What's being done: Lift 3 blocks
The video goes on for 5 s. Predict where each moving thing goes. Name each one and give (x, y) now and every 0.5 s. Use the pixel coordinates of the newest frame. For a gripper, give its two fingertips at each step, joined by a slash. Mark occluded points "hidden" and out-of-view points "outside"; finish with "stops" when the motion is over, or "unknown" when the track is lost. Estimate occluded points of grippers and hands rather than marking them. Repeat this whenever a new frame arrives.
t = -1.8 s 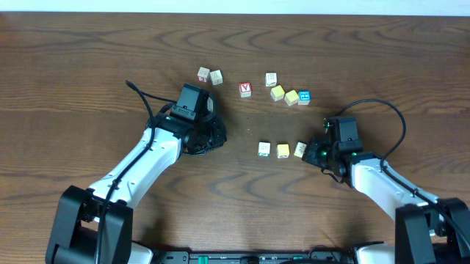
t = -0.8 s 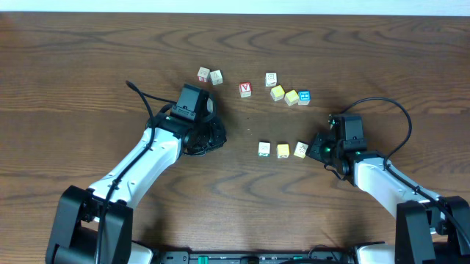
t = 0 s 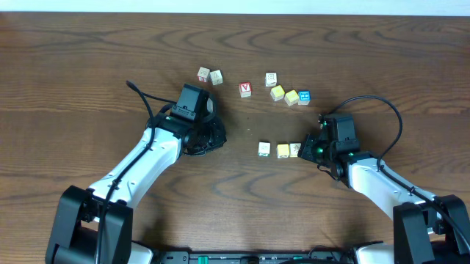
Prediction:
robot's left gripper: (222, 140)/(223, 139) (222, 140)/(223, 139) (222, 140)/(223, 139) (229, 141)/(230, 140) (246, 147)/(247, 147) (248, 140)/(249, 140) (255, 144)/(256, 144) (257, 145)/(258, 145) (257, 147)/(258, 147) (256, 152)/(257, 151) (258, 153)/(259, 153)

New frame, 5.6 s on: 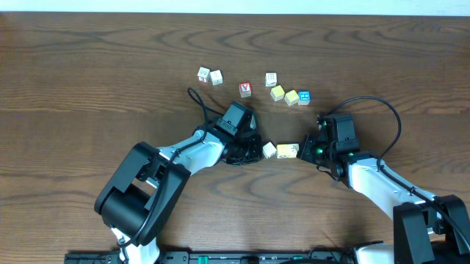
robot's left gripper: (261, 156)/(262, 156) (249, 145)/(250, 145) (260, 146)/(261, 146) (262, 148)/(262, 148) (263, 150)/(264, 149) (258, 147)/(259, 146) (253, 167)/(254, 166) (268, 170)/(269, 170) (268, 167)/(269, 167) (272, 169)/(273, 169) (273, 167)/(274, 167)

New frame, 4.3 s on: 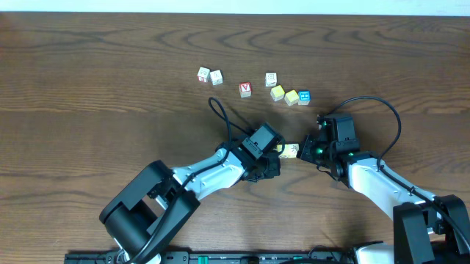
robot's left gripper: (272, 169)/(273, 169) (273, 167)/(274, 167) (274, 166)/(275, 166) (275, 163)/(276, 163) (277, 162)/(278, 161) (279, 164)/(280, 164) (277, 158)/(278, 158) (238, 141)/(239, 140) (251, 152)/(252, 152) (261, 155)/(262, 155) (262, 155)/(263, 154)

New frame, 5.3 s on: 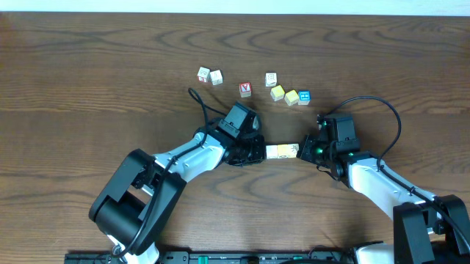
robot's left gripper: (265, 157)/(266, 157) (263, 157)/(264, 156) (254, 155)/(255, 155) (254, 155)/(255, 155) (257, 155)/(258, 155) (253, 154)/(254, 154) (245, 154)/(246, 154) (229, 139)/(230, 139) (223, 140)/(224, 139) (243, 152)/(244, 152) (253, 152)/(254, 152)

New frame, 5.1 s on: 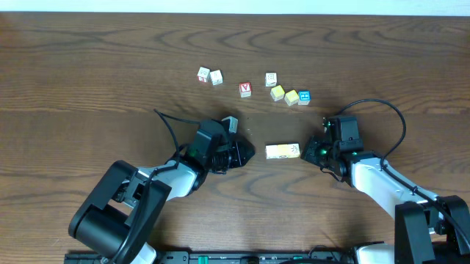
robot's left gripper: (253, 151)/(254, 151) (255, 156)/(256, 155) (256, 155)/(257, 155) (257, 153)/(258, 153) (261, 152)/(262, 152) (261, 153)/(262, 153) (261, 153)/(262, 153) (262, 153)/(263, 153) stops

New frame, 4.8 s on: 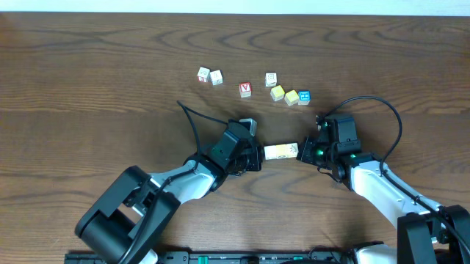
white block with green letter: (270, 153) (271, 155) (271, 155) (271, 154) (271, 152) (271, 151) (271, 150) (271, 148) (272, 144) hidden (255, 155)
yellow-topped block: (281, 151) (282, 155) (282, 155) (282, 154) (282, 153) (282, 151) (282, 150) (282, 149) (281, 150) (275, 159) (275, 159)
cream picture block: (292, 150) (293, 155) (293, 155) (293, 154) (293, 154) (293, 153) (293, 151) (294, 149) (293, 153) (294, 164) (294, 164)
robot's left gripper: (263, 153)/(264, 153) (264, 152)/(265, 152) (264, 152)/(265, 152) (264, 152)/(265, 152) (264, 151)/(265, 151) (265, 149)/(266, 149) (264, 148)/(265, 148) (265, 148)/(265, 148) (273, 144)/(274, 144) (266, 151)/(267, 150) (233, 140)/(234, 140)
robot's right gripper: (299, 148)/(299, 148) (298, 148)/(298, 148) (298, 148)/(298, 148) (298, 148)/(298, 148) (299, 147)/(299, 147) (299, 146)/(299, 146) (298, 145)/(298, 145) (299, 142)/(299, 142) (290, 143)/(290, 143) (287, 143)/(287, 143) (302, 142)/(305, 143)

